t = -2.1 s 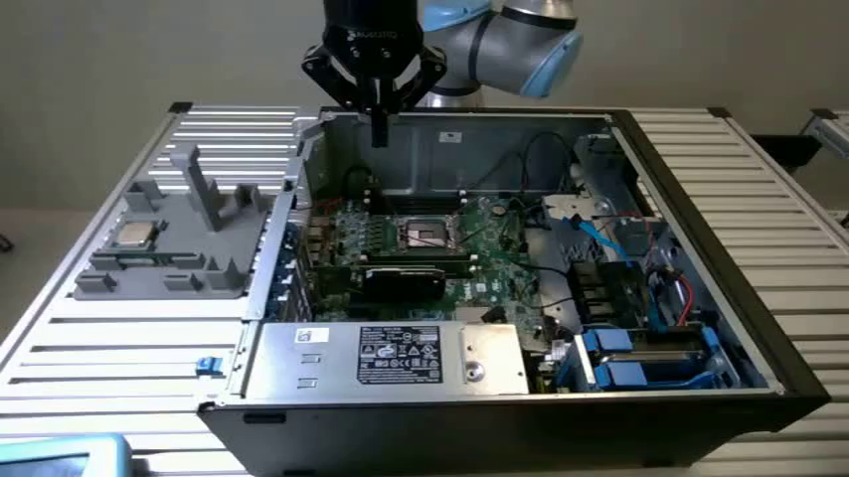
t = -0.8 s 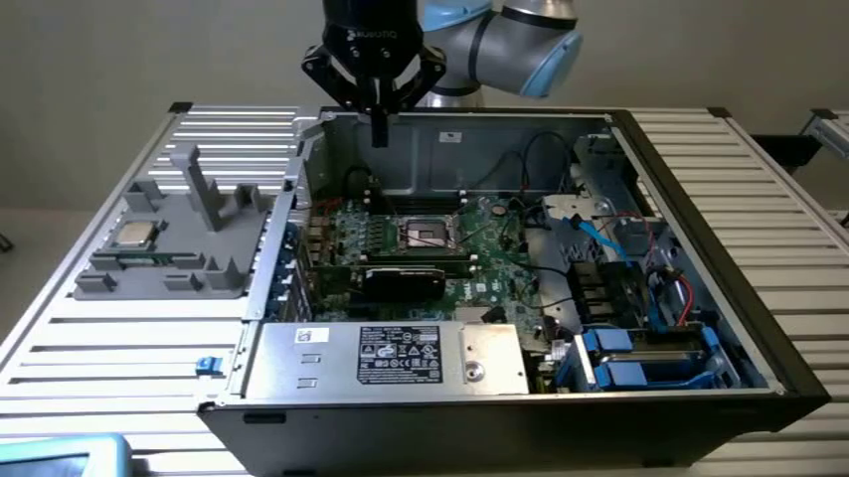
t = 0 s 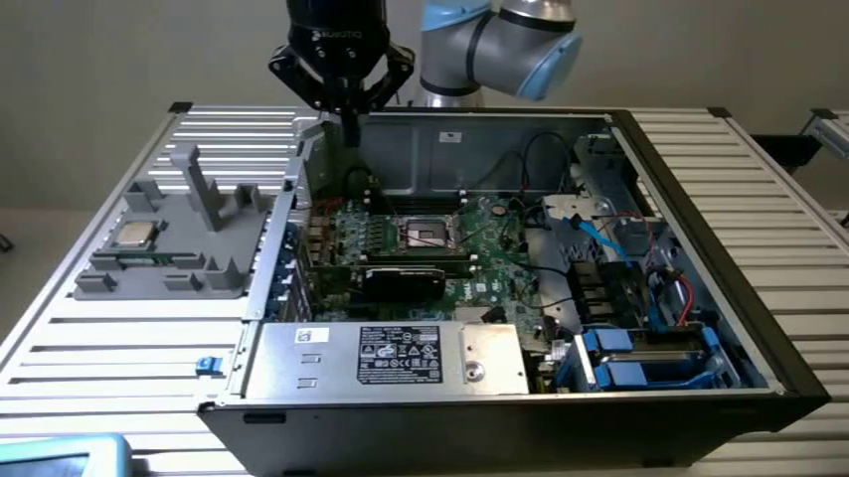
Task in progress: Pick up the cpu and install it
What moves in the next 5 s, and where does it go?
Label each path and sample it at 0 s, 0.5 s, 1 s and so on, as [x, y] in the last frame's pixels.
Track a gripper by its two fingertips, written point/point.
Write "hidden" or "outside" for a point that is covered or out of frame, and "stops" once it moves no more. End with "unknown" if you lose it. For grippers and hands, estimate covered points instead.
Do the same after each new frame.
gripper: [353, 143]/[352, 143] [331, 144]/[329, 143] [309, 144]/[307, 144] [286, 144]/[284, 144] [264, 146]/[262, 146] [241, 147]/[239, 147] [218, 148]/[217, 148] [196, 149]/[194, 149] [174, 151]/[172, 151] [153, 154]/[151, 154] [138, 154]/[137, 154]

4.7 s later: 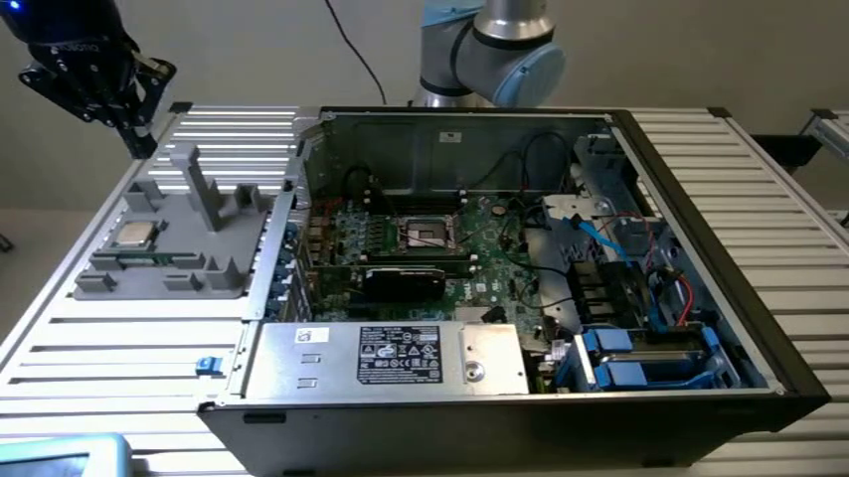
gripper: [147, 154]/[145, 154] [131, 153]/[130, 153] [113, 155]/[111, 155] [95, 154]/[93, 154] [93, 149]/[91, 149] [79, 146]/[77, 146] [71, 142]/[70, 142] [70, 139]/[69, 139] stops

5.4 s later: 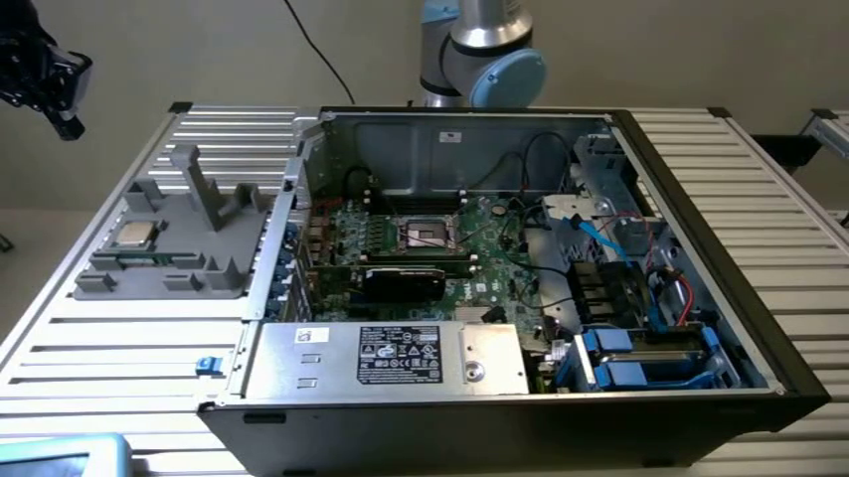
gripper: [75, 136]/[74, 136] [78, 136]/[71, 136] [88, 136]/[60, 135] [94, 134]/[52, 133] [99, 139]/[52, 138] [100, 144]/[53, 143] [98, 147]/[50, 145] [101, 152]/[54, 150] [102, 160]/[55, 157] [104, 167]/[57, 164] [108, 172]/[61, 170]

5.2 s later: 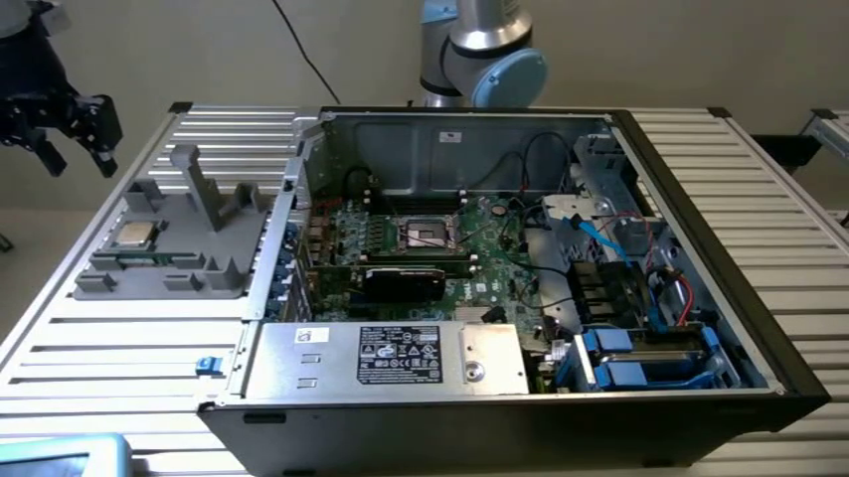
gripper: [110, 174]/[63, 172] [116, 180]/[70, 178] [121, 185]/[75, 183] [125, 191]/[80, 189] [129, 197]/[84, 195] [133, 202]/[88, 200] [137, 207]/[93, 205] [138, 210]/[94, 208] [139, 213]/[96, 211] [144, 217]/[97, 215] [147, 222]/[99, 220]

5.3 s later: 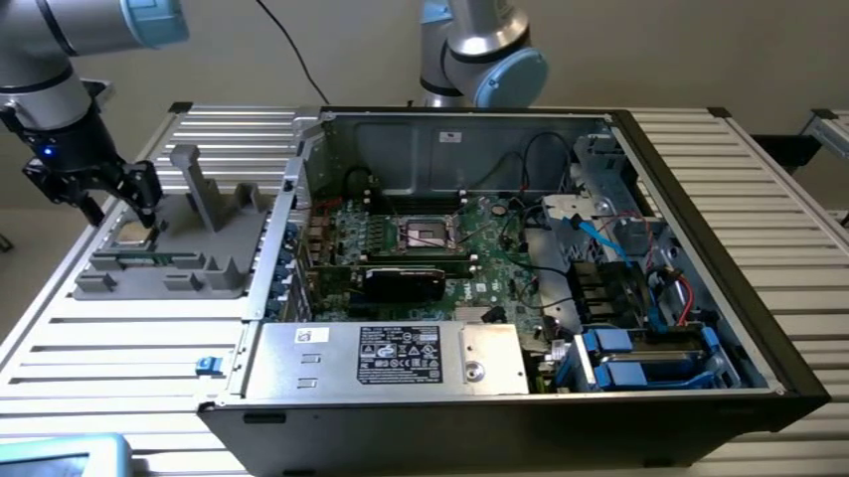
gripper: [149, 224]/[101, 222] [151, 228]/[104, 226] [155, 230]/[108, 228] [158, 231]/[112, 229] [158, 231]/[112, 229] stops

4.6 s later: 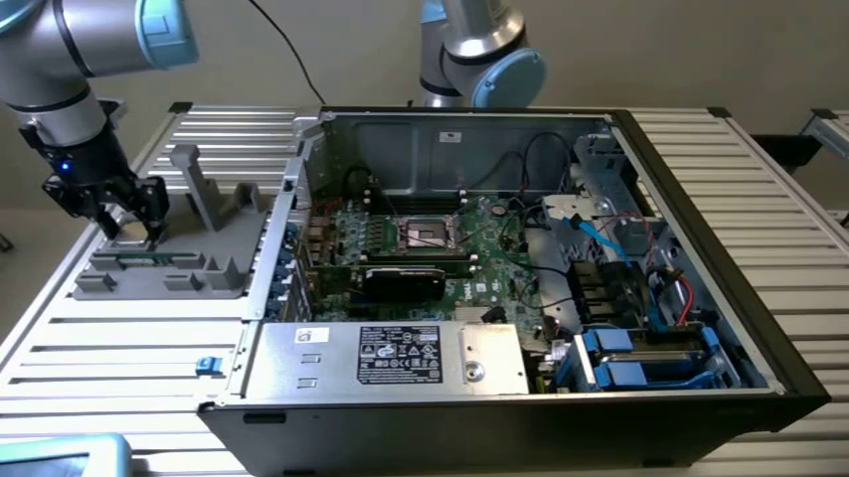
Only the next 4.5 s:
silver square CPU: [135, 233] [135, 233] [135, 233] [135, 233] [135, 233] [132, 229] [127, 223] [119, 211] [111, 200] [103, 188]
gripper: [155, 236]/[116, 235] [155, 236]/[116, 234] [155, 236]/[116, 234] [155, 236]/[117, 234] [153, 236]/[120, 235] [152, 234]/[119, 233] [146, 225]/[112, 224] [139, 213]/[104, 212] [131, 201]/[96, 200] [123, 188]/[86, 187]

